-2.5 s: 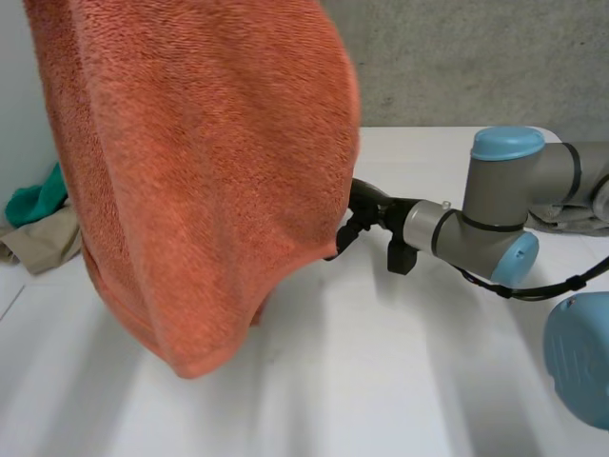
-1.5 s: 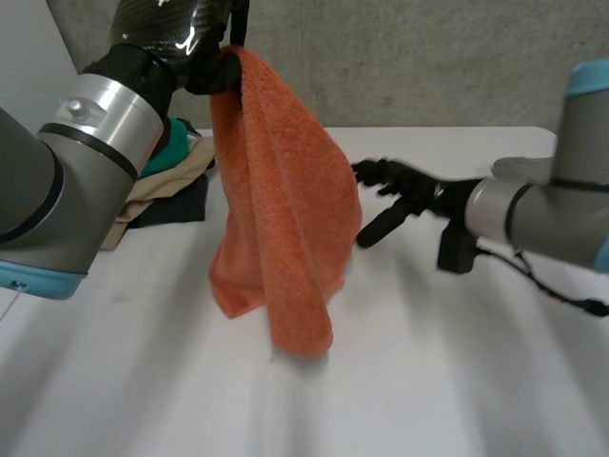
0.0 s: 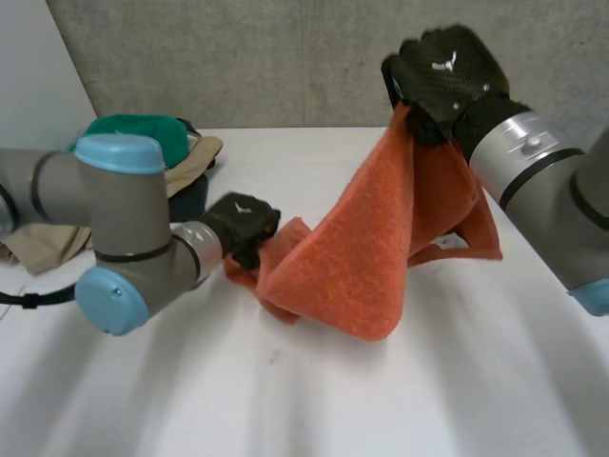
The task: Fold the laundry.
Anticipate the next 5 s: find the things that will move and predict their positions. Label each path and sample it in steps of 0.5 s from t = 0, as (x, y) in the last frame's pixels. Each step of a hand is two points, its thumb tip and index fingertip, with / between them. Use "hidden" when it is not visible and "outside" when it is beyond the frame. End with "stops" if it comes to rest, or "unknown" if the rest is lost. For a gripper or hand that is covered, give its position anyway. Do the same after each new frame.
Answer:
orange towel: (366, 238) (356, 254) (345, 271) (335, 263) (325, 248) (316, 234) (314, 231) (314, 231) (290, 221) (243, 157) (273, 121)
left black-gloved robot hand: (252, 266)/(273, 229) (242, 277)/(273, 232) (232, 289)/(273, 235) (211, 284)/(248, 231) (187, 275)/(216, 225) (163, 266)/(184, 220) (166, 254)/(184, 219) (177, 241)/(192, 218) (153, 154)/(169, 130) (124, 17)/(141, 7) outside
right black-gloved robot hand: (417, 127)/(397, 105) (425, 179)/(396, 149) (434, 230)/(396, 193) (439, 244)/(401, 199) (443, 249)/(408, 196) (447, 253)/(415, 193) (453, 267)/(421, 207) (460, 283)/(427, 225) (433, 296)/(400, 220) (365, 284)/(370, 227) (438, 195)/(439, 152)

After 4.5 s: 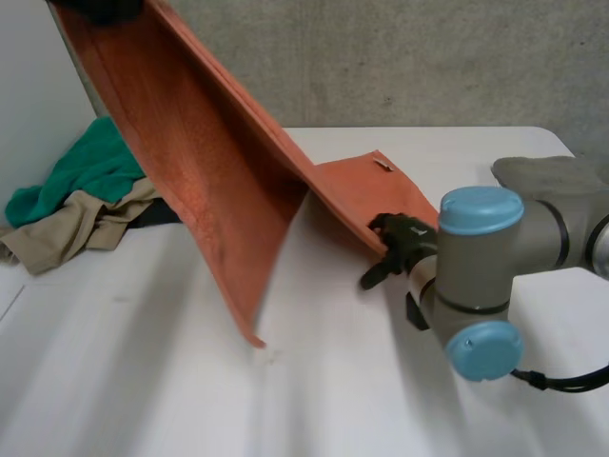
orange towel: (243, 157) (273, 121) (303, 84) (333, 48) (341, 208) (347, 293) (343, 52) (343, 158) (354, 261) (341, 194) (319, 38)
left black-gloved robot hand: (124, 17)/(141, 7) outside outside outside (137, 264)/(151, 244) (116, 305)/(140, 281) outside (94, 175)/(108, 154) (113, 294)/(132, 275) (99, 175)/(114, 154) (43, 22)/(50, 6)
right black-gloved robot hand: (365, 284)/(370, 227) (438, 195)/(439, 152) (511, 107)/(507, 78) (584, 19)/(576, 4) (538, 248)/(517, 229) (567, 276)/(530, 248) outside (590, 165)/(572, 138) (585, 270)/(560, 247) (563, 173)/(542, 144) (582, 46)/(573, 15)

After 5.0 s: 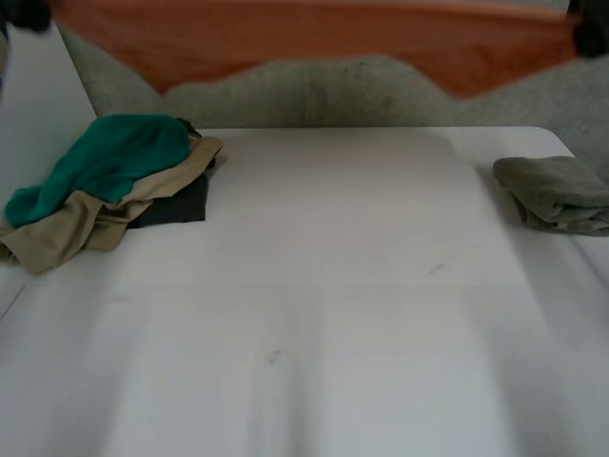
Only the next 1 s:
orange towel: (319, 38) (347, 269) (347, 271)
left black-gloved robot hand: (43, 22)/(50, 6) (96, 333)/(123, 309) (93, 263)/(118, 240)
right black-gloved robot hand: (582, 46)/(573, 15) (601, 313)/(574, 294) (563, 238)/(539, 213)

